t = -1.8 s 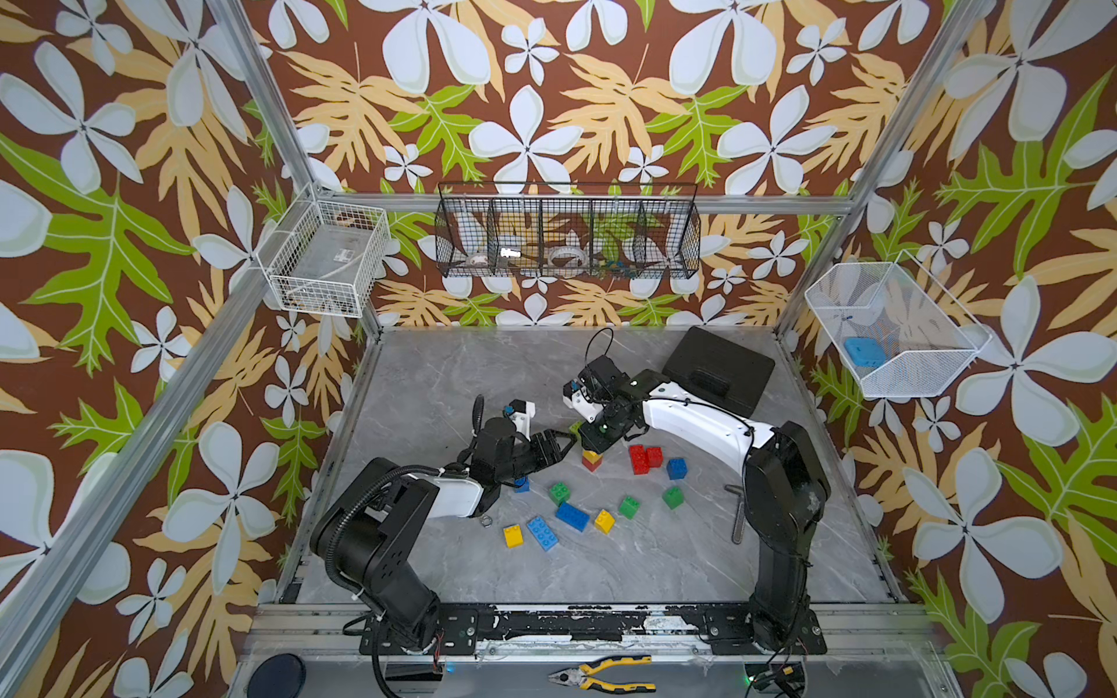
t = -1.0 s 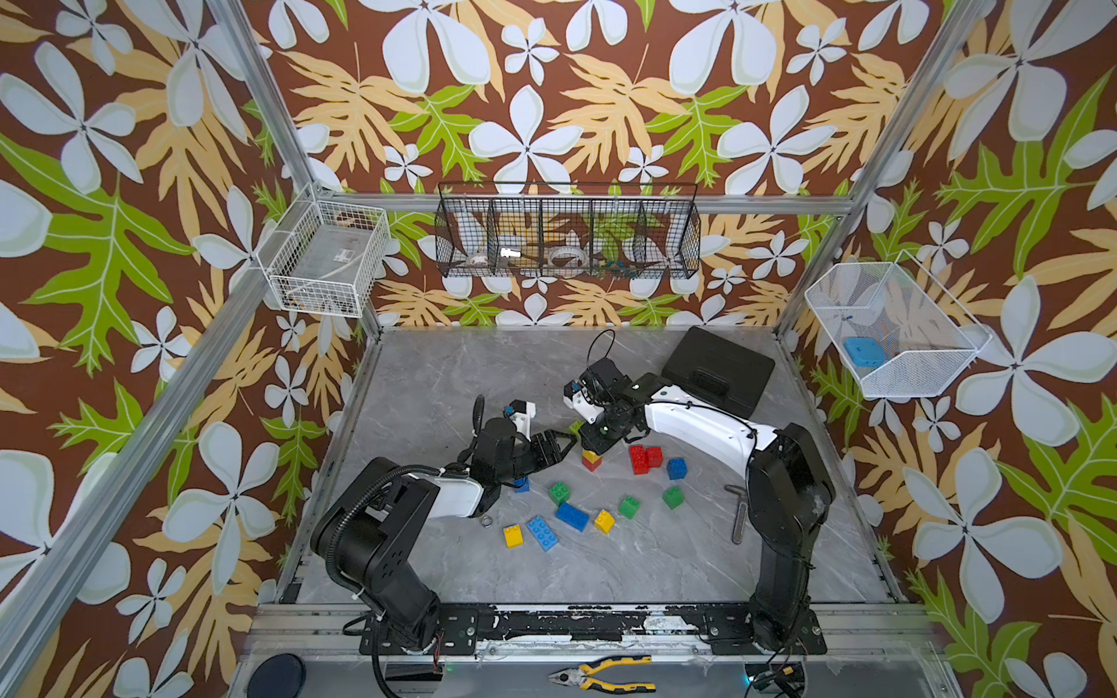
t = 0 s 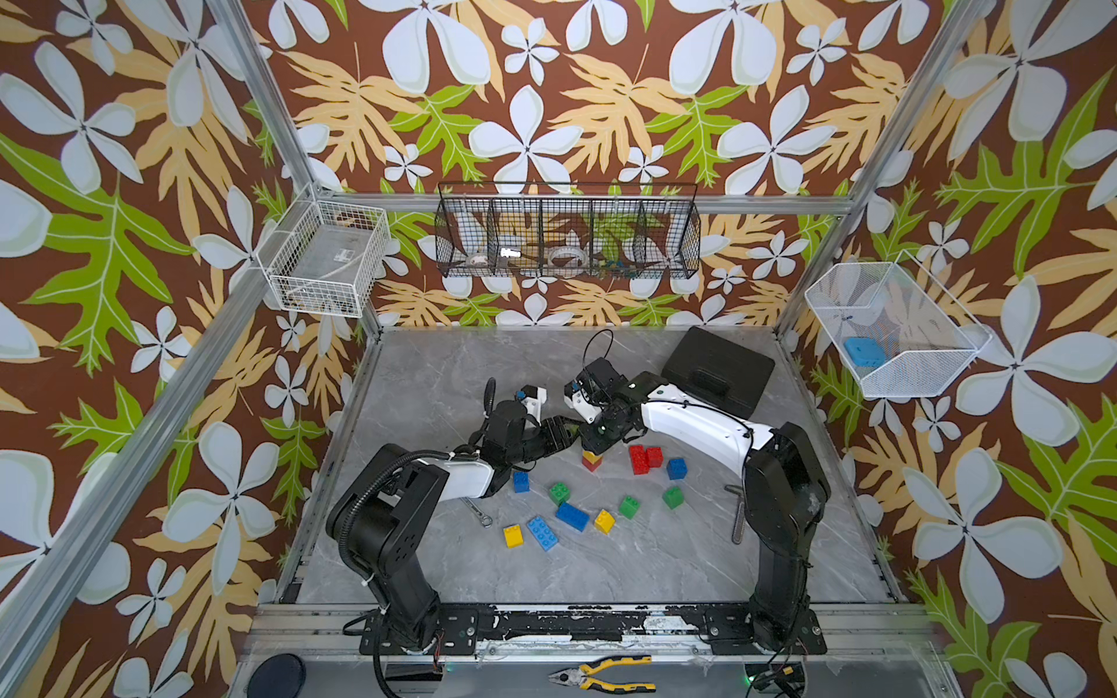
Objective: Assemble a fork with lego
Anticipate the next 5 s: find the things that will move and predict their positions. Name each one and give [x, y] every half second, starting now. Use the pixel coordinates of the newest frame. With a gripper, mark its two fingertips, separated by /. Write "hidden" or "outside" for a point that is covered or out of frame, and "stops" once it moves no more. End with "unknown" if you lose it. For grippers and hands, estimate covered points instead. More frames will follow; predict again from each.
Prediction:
lime green lego brick: [581, 431] [580, 431] [579, 431] [578, 431] [588, 425] [616, 407] hidden hidden hidden hidden hidden
robot's right gripper: [586, 451]/[596, 443] [587, 453]/[596, 444] [587, 453]/[596, 445] [587, 452]/[596, 444] [586, 451]/[596, 443] [612, 423]/[624, 419] [608, 428]/[619, 424] [608, 434]/[626, 427] [609, 432]/[625, 426] [610, 430]/[621, 426] [608, 424]/[619, 419]

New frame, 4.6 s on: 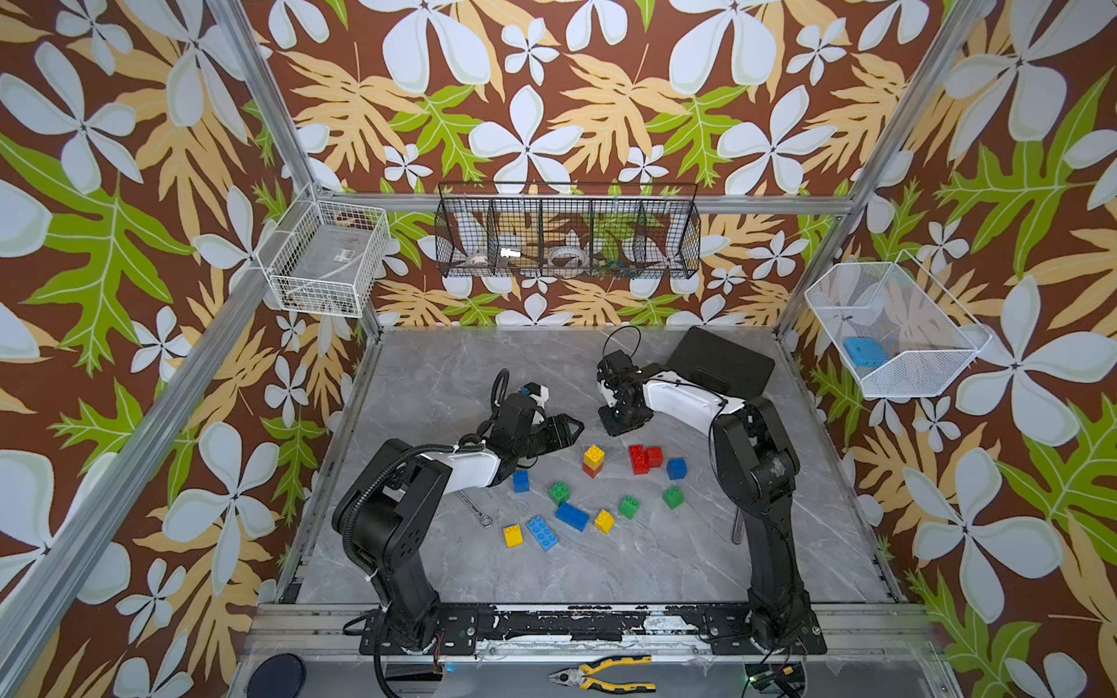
robot's right gripper: [610, 430]/[621, 426] [602, 430]/[614, 424] [586, 447]/[596, 439] [586, 451]/[596, 443] stops

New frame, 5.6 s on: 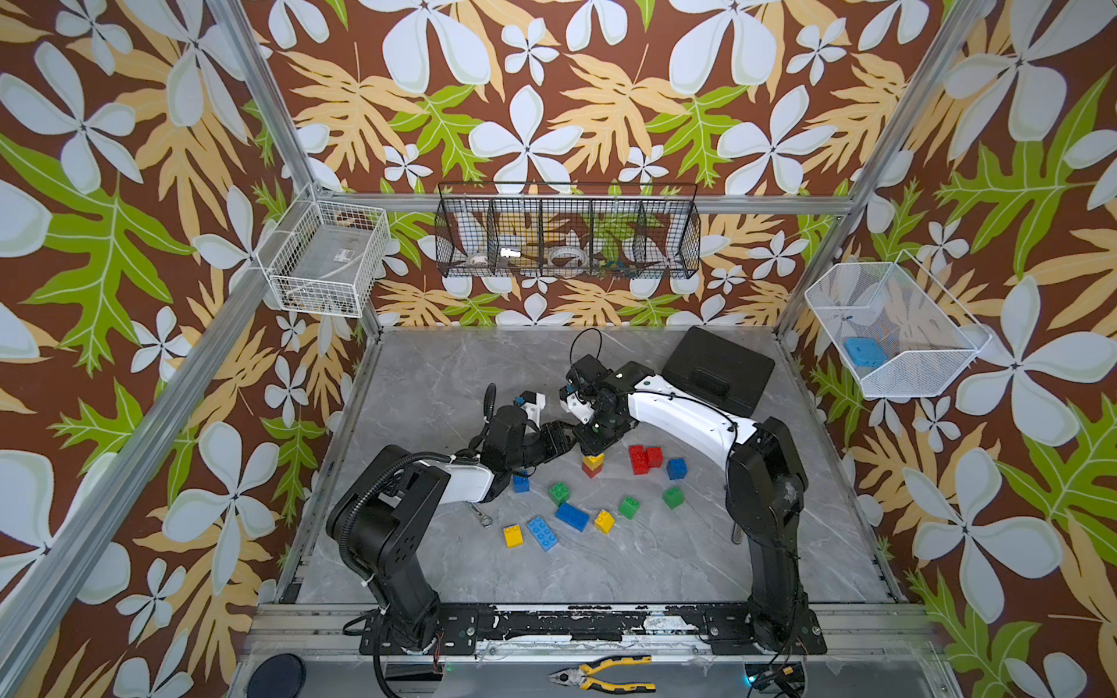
lime green lego brick: [585, 436] [585, 440] [586, 444] [586, 448] [583, 436] [586, 422] hidden hidden hidden [620, 441] [620, 441]
yellow and red lego stack: [593, 461] [593, 461] [592, 462] [592, 462] [587, 453] [583, 448] [581, 448] [581, 448] [581, 447] hidden [576, 433]
robot's right gripper: [586, 457]/[596, 450] [586, 457]/[596, 450] [585, 456]/[596, 450] [584, 455]/[595, 449] [583, 451]/[595, 445] [579, 430]/[591, 424] [600, 433]/[612, 429] [610, 446]/[622, 443] [606, 435]/[635, 430] [621, 425]/[650, 421] [633, 414]/[662, 411]

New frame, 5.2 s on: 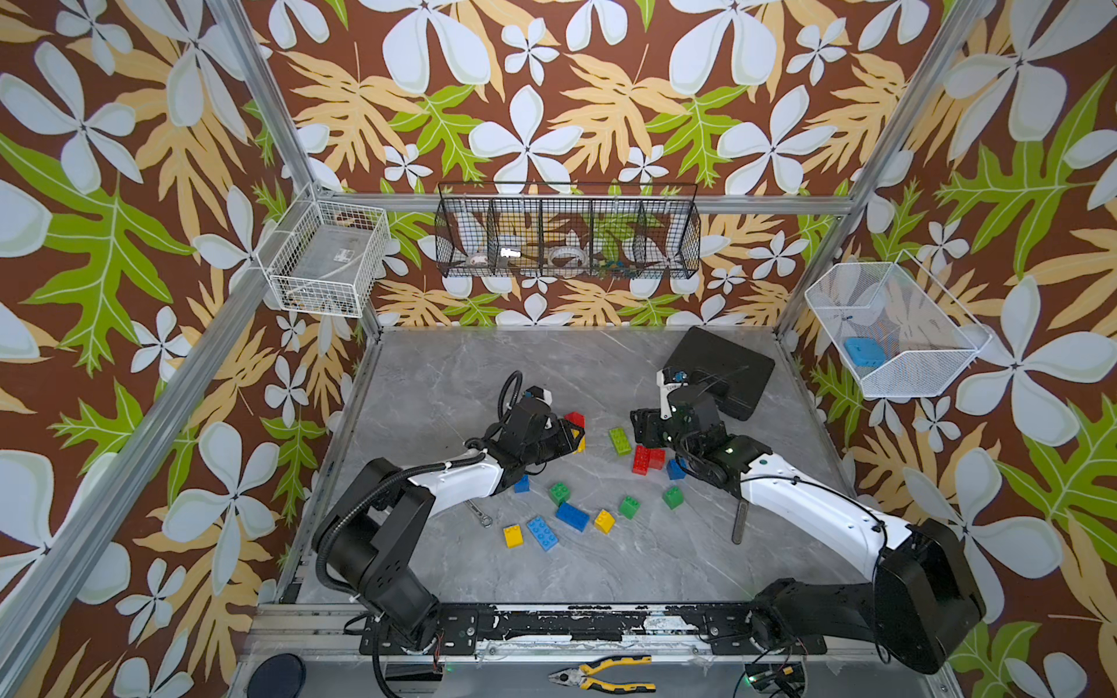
yellow and red lego stack: [576, 433] [565, 413] [554, 393] [551, 386] [548, 385] [555, 381] [568, 395] [582, 422] [595, 448] stops
robot's left gripper: [573, 436]/[583, 432] [567, 401]/[568, 391] [555, 389]/[554, 377] [554, 390]/[552, 378] [555, 391]/[552, 379] [552, 393]/[550, 381] [533, 409]/[535, 377] [513, 437]/[543, 424] [529, 438]/[559, 431] [533, 440]/[562, 433] [549, 433]/[579, 431]
robot's right gripper: [631, 414]/[659, 413] [598, 419]/[621, 416] [568, 404]/[594, 395] [547, 404]/[573, 389] [545, 396]/[564, 385] [546, 396]/[558, 388] [590, 372]/[604, 369] [590, 419]/[601, 412] [587, 445]/[597, 438] [584, 460]/[601, 449] [586, 438]/[616, 423]

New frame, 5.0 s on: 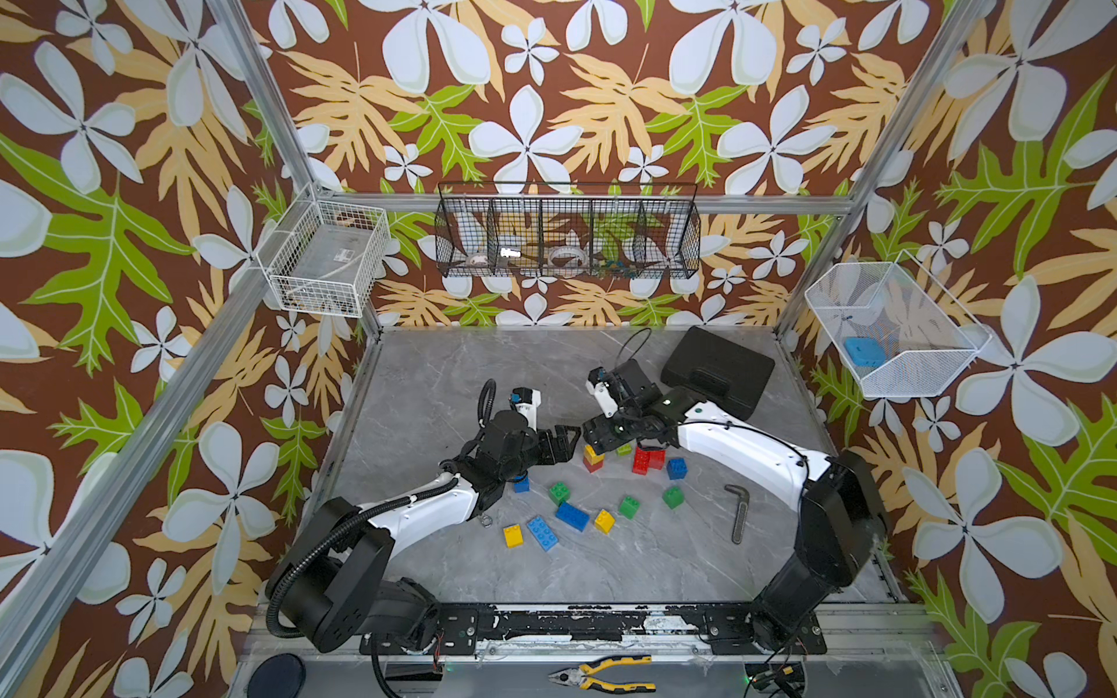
lime green lego brick: [620, 441] hidden hidden hidden hidden hidden hidden hidden hidden [590, 436] [588, 435]
robot's left gripper: [549, 433]/[579, 431] [558, 431]/[586, 432] [558, 439]/[586, 440] [559, 439]/[586, 440] [546, 444]/[568, 439] [553, 448]/[569, 443] [563, 449]/[578, 446] stops
robot's right gripper: [586, 438]/[616, 423] [611, 439]/[633, 433] [611, 449]/[630, 443] [616, 451]/[629, 447] [610, 425]/[623, 421] [588, 441]/[600, 435] [587, 443]/[598, 437] stops

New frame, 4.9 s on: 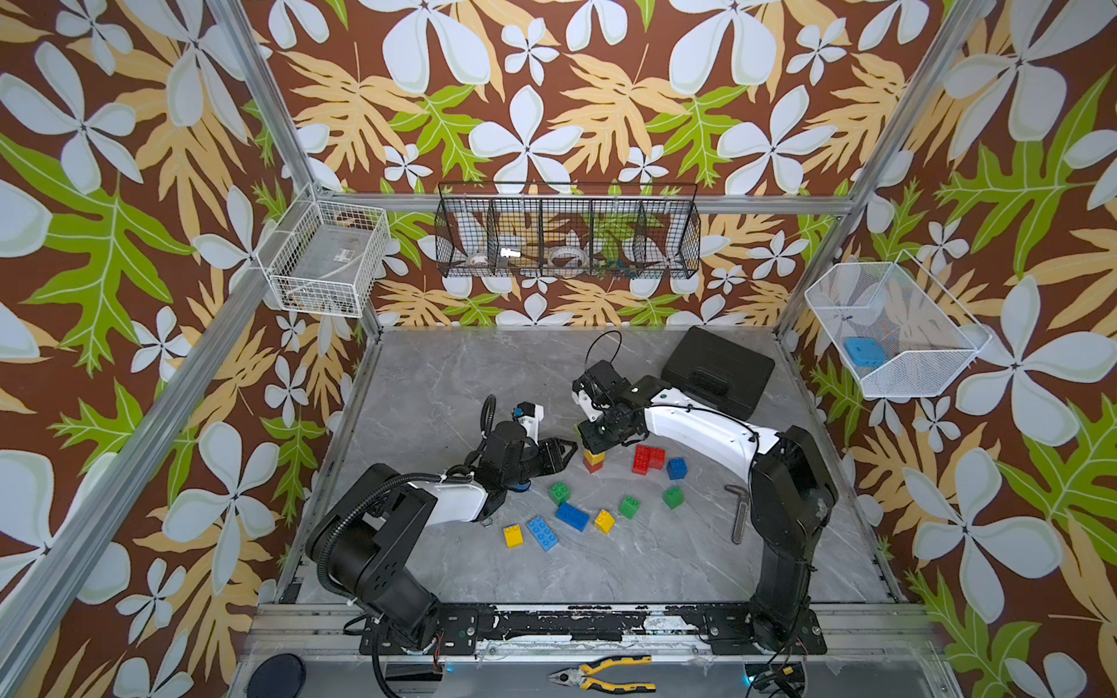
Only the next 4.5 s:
long dark blue lego brick: [572, 517] [572, 517] [572, 517] [572, 517] [572, 517] hidden hidden hidden [611, 461] [608, 461]
robot's left gripper: [565, 448]/[576, 446] [559, 448]/[571, 445] [565, 441]/[581, 442] [543, 468]/[558, 467] [500, 469]/[513, 463] [505, 469]/[517, 462] [506, 468]/[518, 462] [532, 437]/[545, 434] [553, 437]/[566, 434] [555, 440]/[567, 437]
robot's right gripper: [588, 450]/[599, 444] [576, 452]/[604, 438] [612, 427]/[638, 424] [615, 472]/[632, 467] [567, 512]/[581, 493] [562, 523]/[573, 503] [560, 517]/[567, 506] [590, 472]/[600, 463] [599, 449]/[611, 444] [595, 453]/[607, 447]

